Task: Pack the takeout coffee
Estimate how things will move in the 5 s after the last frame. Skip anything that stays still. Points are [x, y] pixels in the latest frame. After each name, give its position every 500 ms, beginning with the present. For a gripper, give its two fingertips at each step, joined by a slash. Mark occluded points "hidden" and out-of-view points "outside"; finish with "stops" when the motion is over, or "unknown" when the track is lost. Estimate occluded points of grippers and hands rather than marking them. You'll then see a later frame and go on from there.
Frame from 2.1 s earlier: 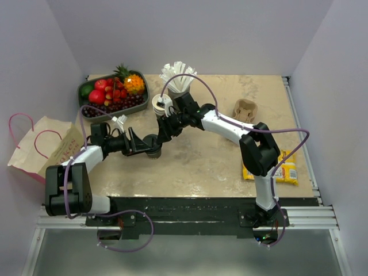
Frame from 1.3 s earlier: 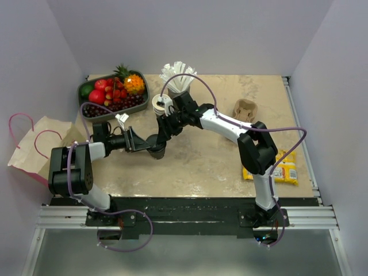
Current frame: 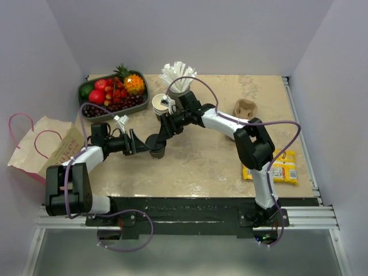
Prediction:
dark coffee cup with black lid: [156, 145] [156, 145] [156, 145] [156, 145] [157, 144] [158, 144] [160, 143] [161, 142] [162, 142] [162, 142] [164, 137]
robot's left gripper: [146, 150]/[151, 149] [146, 143]/[150, 144] [145, 150]/[148, 151] [147, 149]/[151, 150] [148, 150]/[152, 149] [150, 153]/[153, 149] [150, 155]/[154, 149] [150, 155]/[154, 149] [151, 155]/[156, 149] [152, 153]/[156, 148] [150, 132]/[156, 133]
robot's right gripper: [158, 141]/[164, 137] [154, 138]/[161, 135] [154, 139]/[160, 137] [154, 139]/[161, 137] [154, 139]/[161, 137] [155, 140]/[163, 138] [155, 140]/[163, 138] [155, 140]/[163, 138] [156, 139]/[165, 138] [157, 139]/[166, 137] [161, 133]/[170, 131]

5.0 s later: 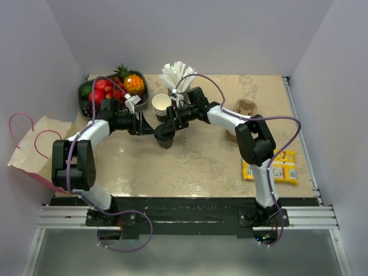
robot's left gripper: [150, 132]/[156, 132] [147, 132]/[152, 130] [150, 140]/[154, 137] [150, 143]/[154, 139] [154, 146]/[158, 142] [156, 146]/[160, 143] [156, 146]/[161, 144] [156, 148]/[162, 145] [157, 149]/[162, 146] [156, 145]/[161, 143] [155, 142]/[161, 141]
robot's right gripper: [161, 133]/[170, 131] [161, 134]/[169, 133] [162, 135]/[170, 134] [163, 138]/[171, 136] [164, 139]/[171, 137] [165, 139]/[173, 137] [167, 139]/[172, 137] [169, 143]/[173, 138] [169, 145]/[174, 139] [168, 142]/[174, 137] [168, 142]/[175, 137]

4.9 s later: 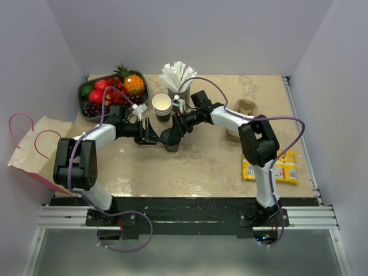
robot's left gripper: [156, 143]/[161, 141] [152, 143]/[160, 143] [159, 147]/[166, 147] [161, 147]/[168, 147] [163, 147]/[170, 147] [162, 141]/[170, 145] [154, 128]/[162, 134] [136, 102]/[147, 108] [131, 99]/[143, 104] [131, 104]/[143, 109] [130, 107]/[143, 112]
robot's right gripper: [169, 142]/[175, 137] [168, 141]/[174, 138] [167, 141]/[174, 139] [167, 140]/[173, 139] [169, 139]/[174, 138] [171, 136]/[176, 136] [173, 128]/[179, 128] [193, 108]/[204, 100] [233, 117]/[246, 112] [237, 120]/[247, 119] [237, 115]/[247, 115]

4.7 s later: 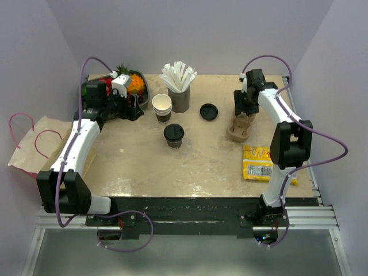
brown pulp cup carrier: [242, 120] [242, 120] [242, 120] [242, 120] [245, 114] [245, 108] [244, 106] [243, 115] [242, 120] stops
brown pulp cup carrier: [242, 121] [242, 121] [242, 121] [242, 121] [244, 116] [244, 110] [243, 109] [243, 117] [242, 122] stops
robot's left gripper: [131, 108]/[143, 112] [131, 108]/[143, 113] [131, 110]/[143, 114] [131, 110]/[143, 114] [128, 99]/[141, 105] [110, 77]/[127, 86] [124, 90]/[137, 100] [128, 92]/[140, 101] [130, 95]/[142, 103] stops
robot's right gripper: [236, 115]/[246, 114] [238, 115]/[248, 115] [238, 117]/[247, 117] [240, 117]/[247, 118] [244, 113]/[250, 113] [242, 112]/[249, 112] [243, 104]/[248, 103] [251, 102]/[251, 102] [240, 116]/[247, 113] [238, 119]/[246, 117] [240, 119]/[246, 118]

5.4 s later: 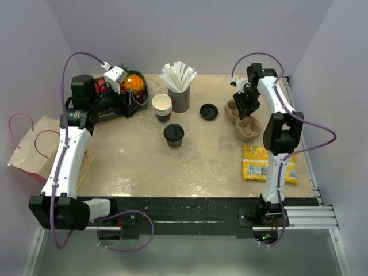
paper bag with pink handles: [52, 154] [52, 154] [52, 154] [52, 154] [52, 154] [50, 157] [46, 162] [47, 163] [48, 162] [49, 162] [52, 161]
brown pulp cup carrier: [243, 119] [246, 115] [248, 110] [244, 104] [237, 102] [231, 106] [229, 107] [226, 107] [223, 109] stops
robot's left gripper: [130, 98]/[142, 105] [131, 98]/[143, 105] [131, 98]/[143, 105] [81, 69]/[101, 79] [8, 89]/[33, 98] [19, 113]/[36, 121] [30, 132]/[44, 137] [48, 120]/[53, 122] [40, 105]/[59, 113] [22, 122]/[44, 130] [32, 122]/[46, 128]
robot's right gripper: [241, 118]/[246, 116] [245, 111]/[250, 109] [247, 111]/[252, 108] [247, 100]/[253, 98] [230, 102]/[235, 100] [228, 107]/[233, 105] [226, 107]/[231, 105] [223, 108]/[228, 106] [222, 109]/[227, 107] [219, 112]/[223, 110] [218, 112]/[223, 110]

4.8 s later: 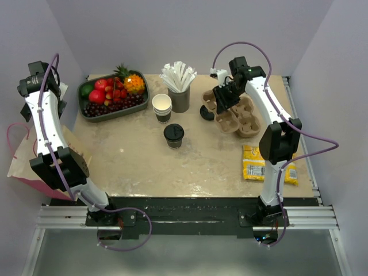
paper bag with pink handles: [50, 162] [54, 161] [72, 150] [106, 143] [122, 142] [128, 142] [129, 143] [130, 143] [131, 137] [138, 107] [150, 89]
brown pulp cup carrier: [221, 111] [221, 111] [221, 111] [223, 111] [224, 111] [221, 111] [219, 111] [219, 111] [222, 109] [239, 101] [247, 93]
robot's left gripper: [29, 121]/[46, 127] [38, 125]/[42, 126] [73, 116]/[73, 116] [117, 109]/[117, 109] [135, 100]/[140, 103] [82, 79]/[101, 90] [93, 109]/[106, 117] [101, 119]/[109, 124] [110, 121]/[110, 121] [116, 112]/[116, 112] [128, 73]/[128, 73]
robot's right gripper: [218, 112]/[223, 110] [218, 112]/[223, 110] [219, 112]/[223, 110] [221, 111]/[226, 108] [222, 111]/[227, 108] [220, 111]/[225, 108] [216, 111]/[221, 108] [216, 111]/[221, 108] [218, 112]/[222, 108] [241, 100]/[247, 97] [247, 91]/[252, 89]

